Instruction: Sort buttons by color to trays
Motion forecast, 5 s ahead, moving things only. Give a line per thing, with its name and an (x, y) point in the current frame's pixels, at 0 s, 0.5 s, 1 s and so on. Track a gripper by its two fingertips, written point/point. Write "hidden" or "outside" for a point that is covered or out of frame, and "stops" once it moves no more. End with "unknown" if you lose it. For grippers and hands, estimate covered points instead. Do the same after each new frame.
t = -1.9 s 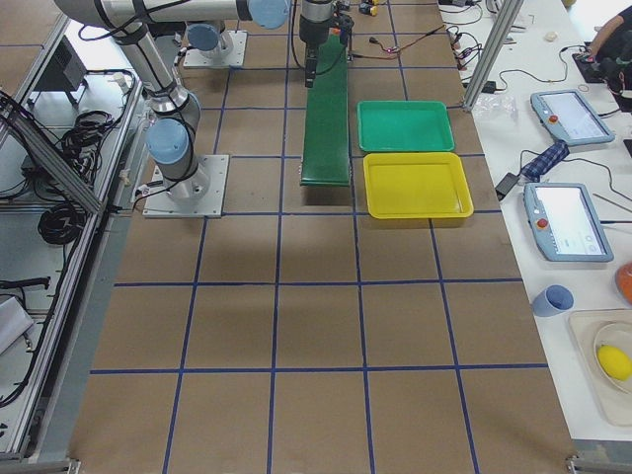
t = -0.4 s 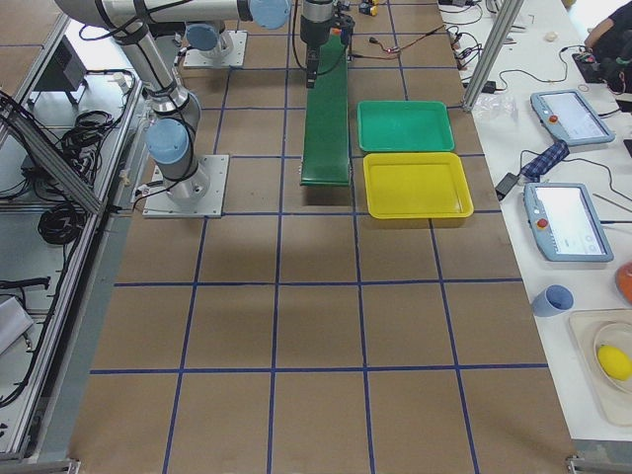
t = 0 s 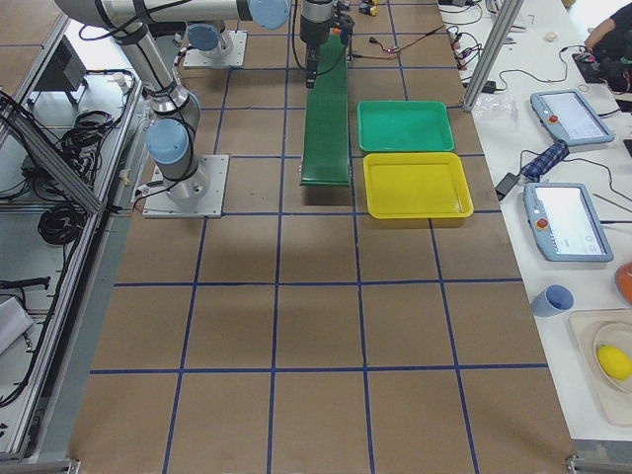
robot's left gripper: outside outside outside outside outside/(332, 4) outside/(329, 0) outside/(326, 1) outside/(324, 4) outside/(323, 2) outside (333, 6)/(332, 9)

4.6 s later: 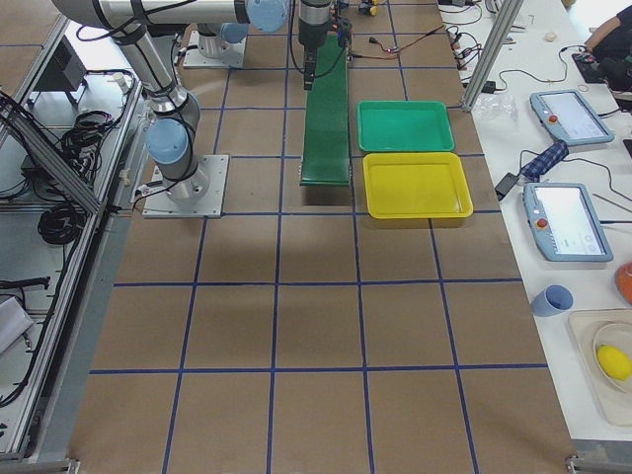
green push button: hidden hidden (333, 42) (333, 43) (333, 45) (333, 47) (333, 50) (333, 53) (333, 55) (333, 58) (333, 61)
robot's left gripper: outside (334, 11)/(333, 14) (335, 31)/(335, 34) (330, 37)/(330, 41) (339, 14)/(341, 23) (353, 13)/(356, 21) (348, 21)/(353, 29) (338, 27)/(345, 34) (341, 25)/(344, 29) (337, 18)/(333, 22) (329, 28)/(319, 30)

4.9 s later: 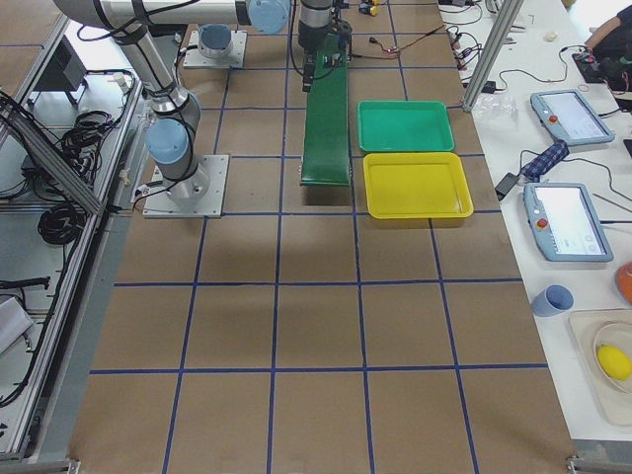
green push button: (333, 60) (333, 63) (333, 65) (333, 67) (333, 70) (333, 72) (333, 75) (332, 79) (332, 82) (332, 84) (332, 87)
robot's left gripper: (330, 25)/(321, 27) (328, 35)/(318, 35) (331, 35)/(318, 35) (352, 3)/(334, 9) outside outside/(363, 5) (365, 6)/(362, 15) (363, 12)/(361, 16) (354, 9)/(354, 13) (336, 22)/(337, 26) (326, 37)/(328, 42)
robot's right gripper: (308, 73)/(307, 91) (310, 76)/(308, 94) (310, 78)/(308, 96) (310, 79)/(308, 97) (309, 80)/(308, 98) (311, 87)/(309, 105) (322, 86)/(321, 105) (337, 86)/(337, 105) (338, 89)/(338, 109) stops

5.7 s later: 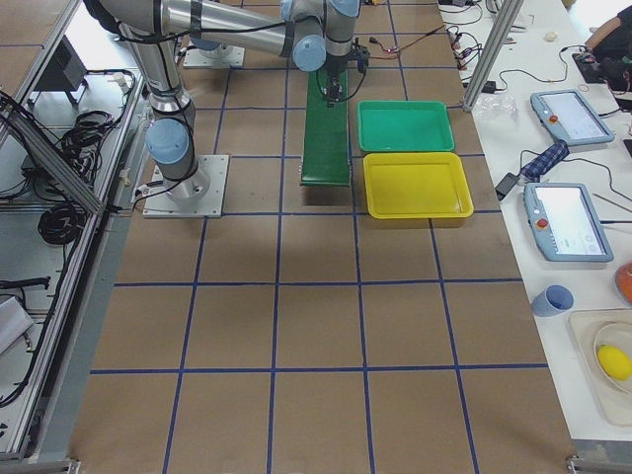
green push button: (332, 92) (332, 95) (332, 98) (332, 102) (333, 105) (343, 108) (360, 112) (376, 115) (380, 130) (382, 139) (382, 139)
robot's left gripper: (327, 31)/(329, 41) outside/(342, 3) outside outside/(349, 6) (339, 1)/(344, 9) (340, 4)/(342, 9) outside outside/(342, 3) (331, 20)/(338, 24) (328, 28)/(334, 33) (328, 35)/(330, 40)
robot's right gripper: (330, 88)/(330, 107) (331, 86)/(331, 104) (325, 82)/(325, 99) (328, 88)/(327, 105) (337, 94)/(335, 111) (334, 104)/(333, 112) (345, 97)/(345, 104) (378, 112)/(378, 120) (386, 136)/(386, 144) (386, 128)/(386, 142) (388, 112)/(388, 131)

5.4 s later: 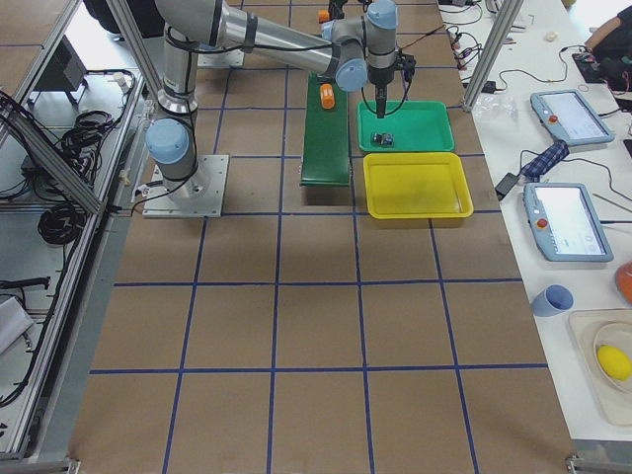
yellow push button: (327, 76) (327, 78) (327, 81) (327, 84) (327, 87) (327, 90) (327, 93) (327, 96) (327, 99) stops
orange cylinder: (327, 96) (327, 99) (327, 103) (327, 106) (327, 109) (327, 112) (327, 115) (327, 118) (326, 121) (326, 124) (326, 127)
robot's left gripper: (330, 32)/(333, 39) (338, 1)/(342, 10) outside/(340, 4) (334, 8)/(337, 16) (329, 17)/(330, 22) (330, 9)/(330, 13) (338, 12)/(332, 15) (327, 26)/(317, 27) (330, 37)/(319, 39) (339, 29)/(319, 33) outside
robot's right gripper: (381, 100)/(381, 118) (373, 91)/(373, 109) (360, 85)/(359, 103) (358, 85)/(357, 103) (352, 82)/(353, 99) (351, 82)/(353, 99) (351, 83)/(353, 99) (347, 86)/(348, 102) (342, 86)/(343, 102) (334, 92)/(335, 107) (327, 101)/(328, 116)

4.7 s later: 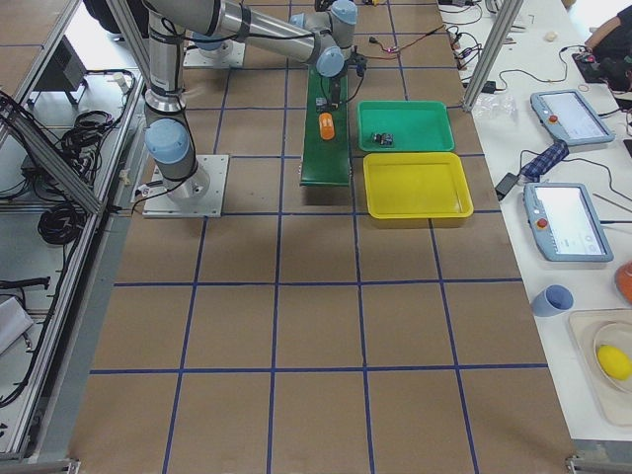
yellow push button: (327, 104) (332, 103) (337, 102) (368, 128) (391, 160) (392, 188) (393, 203) stops
green push button: hidden hidden (328, 75) hidden hidden hidden (328, 85) (328, 88) (328, 91) (328, 94) (328, 96)
orange cylinder: (326, 125) (326, 129) (326, 133) (326, 137) (326, 141) (326, 144) (326, 148) (326, 151) (326, 154) (326, 157) (326, 161)
orange cylinder: hidden hidden hidden hidden (327, 59) (327, 62) (327, 64) (327, 67) (327, 70) stops
robot's left gripper: (346, 12)/(327, 17) outside outside outside/(363, 5) (364, 2)/(362, 8) (358, 2)/(358, 6) (340, 15)/(340, 19) (326, 29)/(327, 33) (322, 41)/(323, 46) (335, 19)/(336, 29) outside
robot's right gripper: (330, 96)/(331, 111) (327, 106)/(328, 115) (337, 103)/(338, 110) (375, 118)/(375, 126) (396, 161)/(398, 170) (399, 187)/(401, 197) (399, 177)/(402, 198) (389, 146)/(394, 166) (359, 107)/(364, 127) (349, 93)/(354, 112) (347, 91)/(351, 110)

